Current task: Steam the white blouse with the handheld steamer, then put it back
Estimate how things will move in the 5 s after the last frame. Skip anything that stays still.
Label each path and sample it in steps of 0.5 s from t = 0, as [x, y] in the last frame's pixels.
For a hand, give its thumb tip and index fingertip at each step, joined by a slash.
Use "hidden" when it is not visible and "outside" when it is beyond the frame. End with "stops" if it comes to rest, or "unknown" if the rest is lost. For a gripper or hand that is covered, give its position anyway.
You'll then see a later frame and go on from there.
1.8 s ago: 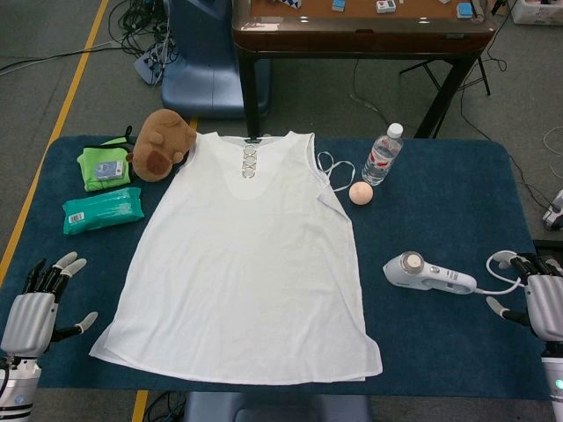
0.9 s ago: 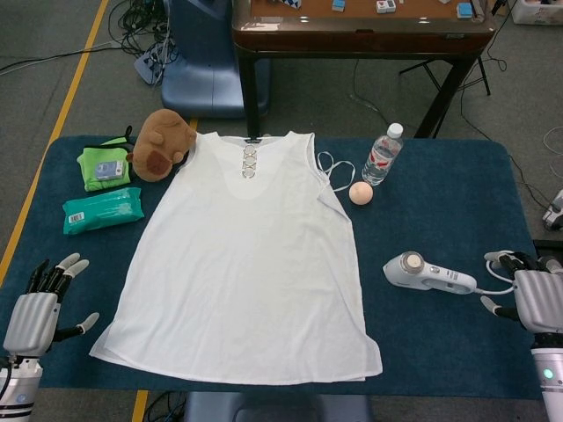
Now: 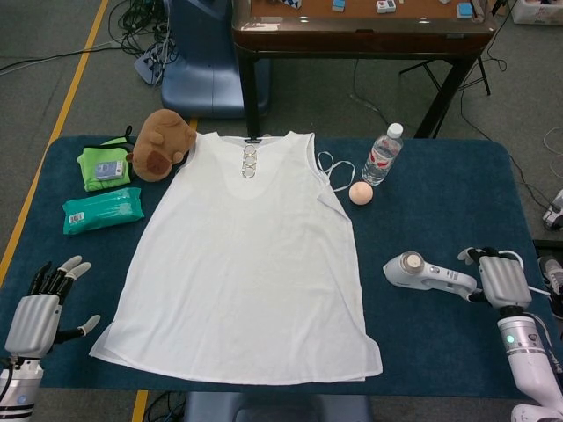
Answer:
white handheld steamer: [427, 274] [427, 274] [426, 273] [424, 270] [420, 267] [417, 263] [405, 262] [379, 262] [338, 263] [314, 266] [302, 269]
left robot hand: [99, 316]/[90, 264] [98, 316]/[88, 264] [96, 317]/[86, 265] [94, 317]/[83, 266] [92, 317]/[82, 266] [97, 315]/[89, 263] [120, 316]/[124, 265] [151, 325]/[172, 277] [177, 349]/[209, 305] [183, 355]/[213, 311] [184, 358]/[214, 316]
right robot hand: [459, 291]/[458, 257] [450, 289]/[450, 262] [442, 286]/[443, 264] [437, 281]/[439, 261] [432, 277]/[433, 257] [430, 274]/[430, 252] [419, 273]/[416, 249] [396, 271]/[390, 247] [357, 267]/[348, 244] [334, 269]/[323, 247] [321, 271]/[310, 250]

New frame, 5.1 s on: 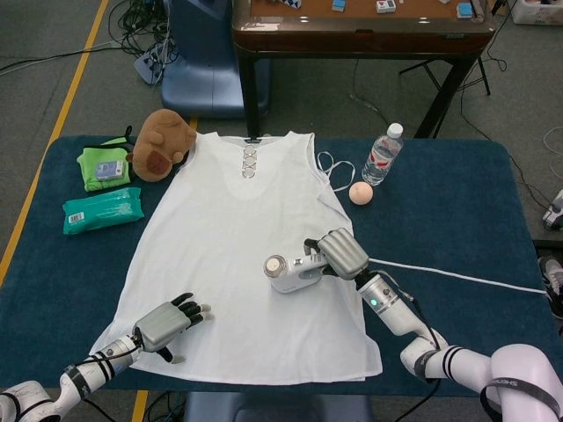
white handheld steamer: [299, 270] [293, 277] [277, 293] [284, 295] [300, 288] [295, 311] [294, 322] [291, 300] [300, 280] [292, 307] [299, 316]
right robot hand: [318, 272]/[307, 251] [311, 280]/[299, 262] [296, 295]/[281, 279] [304, 297]/[289, 280] [319, 293]/[304, 275] [316, 313]/[298, 297] [315, 323]/[296, 307] [310, 300]/[293, 284] [319, 282]/[304, 264] [314, 309]/[296, 291] [321, 315]/[302, 299]

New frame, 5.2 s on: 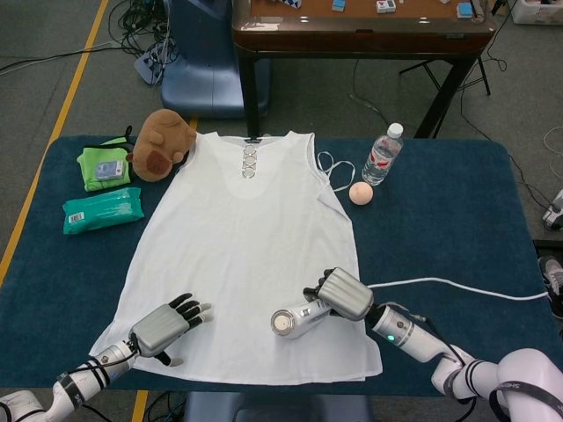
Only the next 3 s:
white handheld steamer: [306, 316] [367, 292] [410, 282] [432, 278] [438, 280] stops
left robot hand: [183, 361]/[212, 318] [179, 351]/[207, 304] [177, 345]/[203, 297] [177, 342]/[202, 294] [177, 340]/[201, 292] [162, 327]/[180, 276] [128, 301]/[135, 246]
right robot hand: [326, 313]/[308, 296] [385, 295]/[372, 274] [426, 289]/[417, 265] [448, 287]/[443, 263] [452, 291]/[448, 256] [452, 289]/[448, 240] [465, 281]/[464, 236]

